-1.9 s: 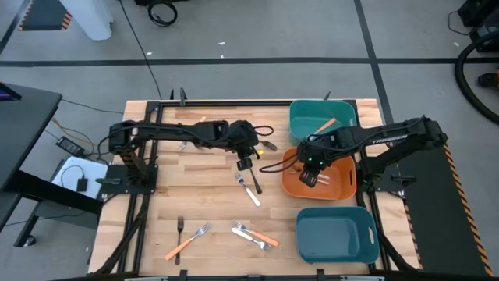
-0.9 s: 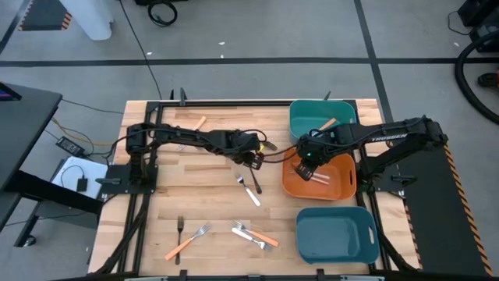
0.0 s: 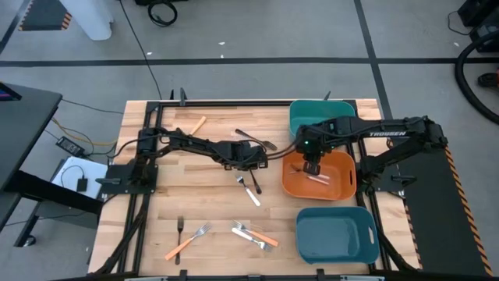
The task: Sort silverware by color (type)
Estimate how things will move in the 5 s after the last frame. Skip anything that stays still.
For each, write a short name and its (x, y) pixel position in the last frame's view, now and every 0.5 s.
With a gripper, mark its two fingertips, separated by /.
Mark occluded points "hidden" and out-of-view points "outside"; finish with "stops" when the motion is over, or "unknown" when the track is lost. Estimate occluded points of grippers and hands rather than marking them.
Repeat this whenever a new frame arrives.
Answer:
robot's left gripper: (251, 164)/(255, 164) (244, 167)/(248, 167) (231, 162)/(235, 162) (214, 162)/(218, 163) (201, 147)/(205, 148) (200, 147)/(204, 149) (199, 149)/(203, 151) (198, 143)/(201, 145) (195, 144)/(195, 144) (200, 148)/(201, 148) (222, 137)/(222, 138)
robot's right gripper: (304, 158)/(305, 153) (301, 156)/(303, 151) (300, 155)/(301, 150) (300, 155)/(301, 150) (299, 155)/(301, 150) (300, 155)/(301, 150) (299, 155)/(301, 150) (299, 155)/(300, 150) (297, 154)/(298, 149) (293, 152)/(294, 147) (291, 149)/(293, 144)

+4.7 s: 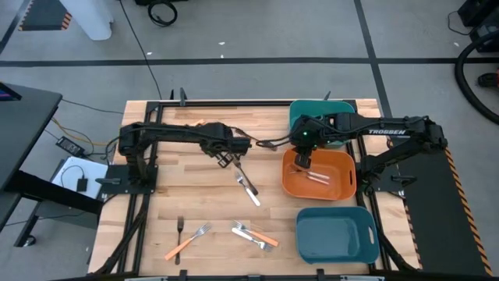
black metal fork: hidden hidden (251, 118) (268, 127) (287, 137) (292, 142) (300, 154) (329, 179) hidden hidden hidden
robot's left gripper: (209, 146)/(209, 146) (226, 130)/(227, 130) (237, 117)/(237, 118) (254, 130)/(254, 130) (264, 141)/(264, 141) (269, 144)/(269, 144) (269, 141)/(269, 145) (261, 132)/(262, 138) (251, 127)/(252, 132) (247, 141)/(248, 145) (249, 152)/(249, 157)
robot's right gripper: (292, 151)/(294, 146) (289, 144)/(291, 139) (289, 129)/(289, 124) (292, 139)/(290, 132) (289, 143)/(287, 134) (287, 145)/(287, 141) (301, 153)/(301, 152) (341, 185)/(341, 185) (345, 220)/(345, 219) (341, 237)/(341, 235) (337, 237)/(337, 233)

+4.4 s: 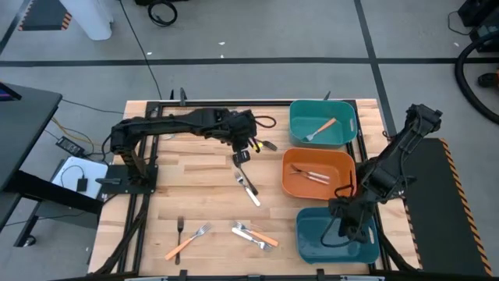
white-handled fork: (248, 190) (248, 190) (248, 190) (248, 190) (248, 190) (248, 190) (248, 190) (249, 190) (259, 188) (290, 174) (306, 160)
robot's left gripper: (246, 139)/(247, 144) (248, 150)/(249, 154) (250, 160)/(249, 165) (250, 168)/(249, 172) (244, 184)/(242, 188) (245, 182)/(243, 186) (248, 183)/(246, 187) (245, 190)/(245, 191) (253, 189)/(252, 190) (292, 168)/(291, 170) (302, 159)/(302, 162)
robot's right gripper: (341, 237)/(341, 236) (338, 238)/(338, 233) (352, 248)/(354, 245) (336, 250)/(338, 247) (334, 245)/(335, 242) (335, 246)/(336, 243) (334, 245)/(335, 242) (332, 244)/(333, 241) (331, 244)/(332, 241) (324, 242)/(322, 239) (326, 216)/(322, 211)

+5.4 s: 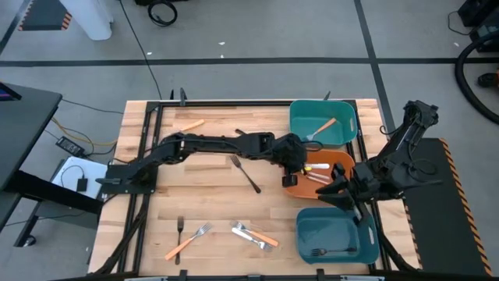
white-handled fork: (309, 165) (315, 179) (320, 190) stops
robot's left gripper: (303, 163)/(303, 167) (296, 152)/(297, 158) (260, 121)/(261, 128) (239, 108)/(240, 116) (234, 99)/(236, 106) (241, 114)/(242, 120) (246, 143)/(245, 148) (239, 162)/(237, 167) (244, 165)/(241, 169) (249, 168)/(246, 172) (248, 169)/(245, 174)
robot's right gripper: (319, 197)/(316, 192) (309, 183)/(308, 177) (295, 139)/(296, 136) (280, 125)/(281, 121) (275, 119)/(276, 115) (277, 121)/(278, 117) (280, 125)/(281, 122) (295, 119)/(296, 115) (292, 123)/(294, 119) (293, 126)/(294, 122) (293, 127)/(295, 124)

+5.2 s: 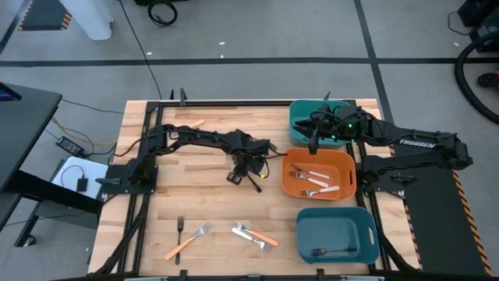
black metal fork: (246, 173) (246, 166) (246, 159) (259, 125) (276, 102) (283, 107) (284, 108) (289, 114) (315, 160) (337, 208) (324, 223)
robot's left gripper: (245, 171)/(242, 175) (245, 172)/(245, 172) (245, 159)/(244, 159) (252, 124)/(252, 125) (280, 102)/(281, 103) (283, 108)/(284, 109) (283, 110)/(283, 111) (281, 111)/(282, 115) (249, 111)/(251, 117) (237, 106)/(239, 111) (238, 103)/(240, 109)
robot's right gripper: (293, 127)/(295, 124) (293, 127)/(295, 124) (301, 119)/(303, 115) (308, 114)/(309, 111) (296, 114)/(298, 110) (287, 107)/(288, 102) (280, 102)/(282, 98) (284, 105)/(284, 105) (311, 168)/(311, 167) (341, 222)/(341, 222) (331, 229)/(331, 226)

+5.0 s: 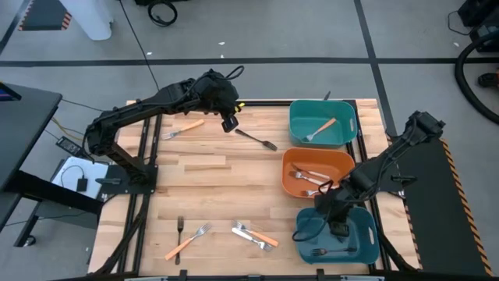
black metal fork: (324, 223) (324, 233) stops
wooden-handled fork: (188, 242) (188, 242) (188, 242) (188, 242) (188, 242) (188, 242) (188, 242) (191, 238) (207, 221) (223, 204) (236, 190)
robot's left gripper: (238, 103)/(240, 109) (230, 125)/(231, 130) (214, 124)/(216, 130) (198, 155)/(200, 161) (186, 182)/(189, 188) (182, 217)/(186, 223) (189, 229)/(193, 235) (187, 235)/(191, 241) (191, 235)/(192, 236) (205, 235)/(205, 236) (246, 173)/(247, 174)
robot's right gripper: (331, 229)/(331, 226) (329, 228)/(330, 223) (310, 227)/(312, 224) (290, 197)/(293, 195) (296, 197)/(298, 193) (301, 193)/(303, 190) (302, 193)/(304, 190) (303, 194)/(304, 190) (303, 194)/(305, 190) (299, 193)/(301, 189) (279, 184)/(278, 179)

